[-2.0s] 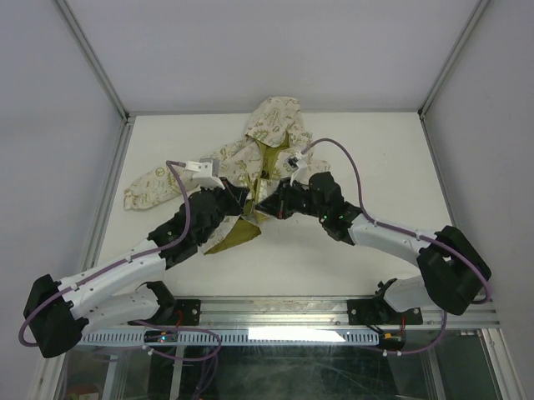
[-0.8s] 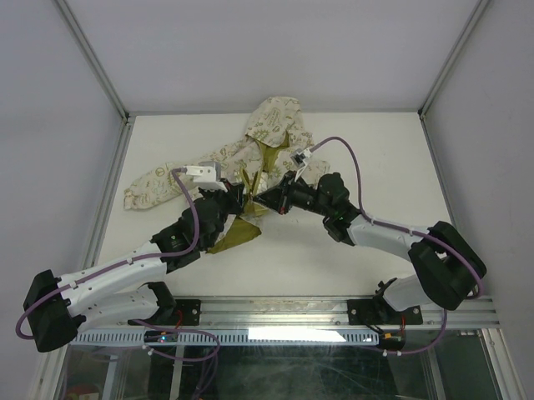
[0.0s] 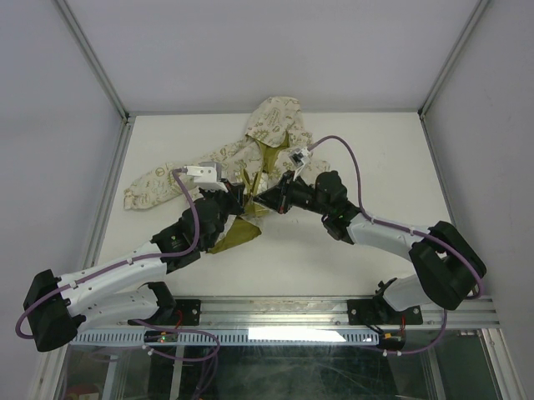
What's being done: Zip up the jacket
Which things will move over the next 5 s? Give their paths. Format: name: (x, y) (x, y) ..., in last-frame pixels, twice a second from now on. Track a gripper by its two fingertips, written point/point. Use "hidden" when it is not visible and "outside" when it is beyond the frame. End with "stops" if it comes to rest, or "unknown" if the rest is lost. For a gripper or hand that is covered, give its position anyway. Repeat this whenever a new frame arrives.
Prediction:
robot's left gripper: (242, 183)/(243, 183) (243, 184)/(243, 184) (242, 184)/(242, 184) (242, 184)/(242, 184) (242, 184)/(242, 184) (243, 185)/(243, 185) (243, 185)/(244, 185) (244, 187)/(244, 187) (230, 191)/(242, 189) (232, 202)/(240, 193) (240, 197)/(244, 190)

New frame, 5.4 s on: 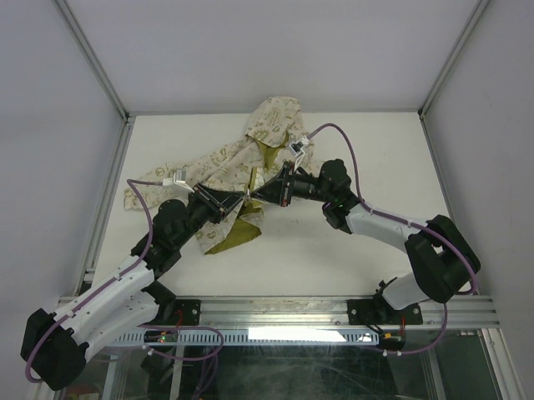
robot's left gripper: (242, 193)/(243, 192) (243, 194)/(243, 193) (242, 194)/(242, 194) (243, 196)/(243, 196) (245, 199)/(245, 199) (245, 200)/(245, 199) (243, 202)/(243, 202) stops
robot's right gripper: (251, 194)/(251, 194) (251, 188)/(251, 188) (259, 175)/(261, 173) (259, 197)/(263, 184) (248, 209)/(251, 195) (248, 205)/(250, 198) (250, 205)/(251, 200) (247, 200)/(248, 196) (246, 204)/(248, 197) stops

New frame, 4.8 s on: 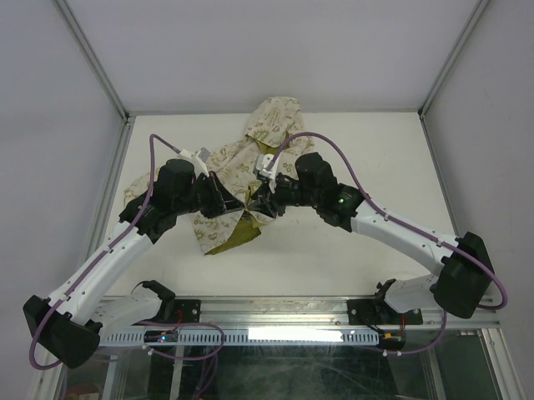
cream patterned hooded jacket with olive zipper: (239, 177) (239, 177) (239, 177) (240, 178) (244, 186) (250, 204) (251, 213) (252, 213) (253, 211) (255, 207) (258, 205)
robot's left gripper: (243, 205)/(243, 205) (243, 205)/(244, 205) (244, 206)/(244, 206) (239, 217)/(240, 217) (221, 247)/(221, 247) (217, 212)/(237, 207) (257, 185)/(269, 183) (268, 192)/(269, 192) (257, 198)/(258, 198) (248, 165)/(250, 166) (196, 153)/(229, 158)
robot's right gripper: (248, 207)/(250, 198) (249, 204)/(251, 200) (250, 205)/(250, 204) (250, 196)/(250, 196) (292, 159)/(292, 159) (276, 173)/(276, 173) (273, 178)/(273, 178) (272, 178)/(272, 178) (321, 147)/(321, 147) (333, 138)/(333, 138) (355, 151)/(386, 143)

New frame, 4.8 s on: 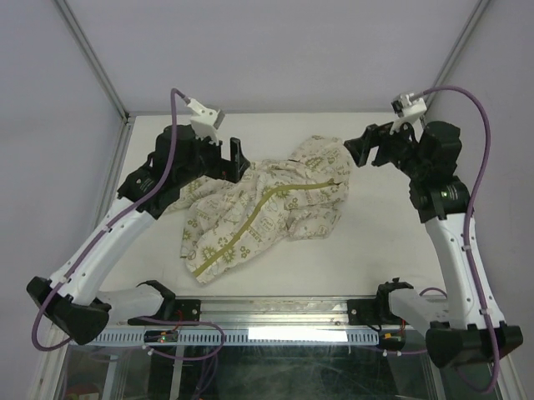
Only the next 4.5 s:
robot's left gripper: (219, 153)/(248, 162) (141, 170)/(174, 164) (121, 174)/(153, 162) (123, 173)/(154, 161) (125, 172)/(158, 161) (127, 173)/(159, 161) (127, 173)/(159, 161) (129, 172)/(162, 161) (134, 171)/(167, 160) (141, 170)/(173, 160)
robot's right gripper: (348, 141)/(371, 133) (376, 159)/(410, 159) (387, 156)/(422, 160) (386, 151)/(421, 155) (385, 151)/(420, 156) (385, 151)/(419, 156) (382, 152)/(416, 157) (381, 153)/(414, 157) (378, 155)/(411, 159) (373, 157)/(405, 160)

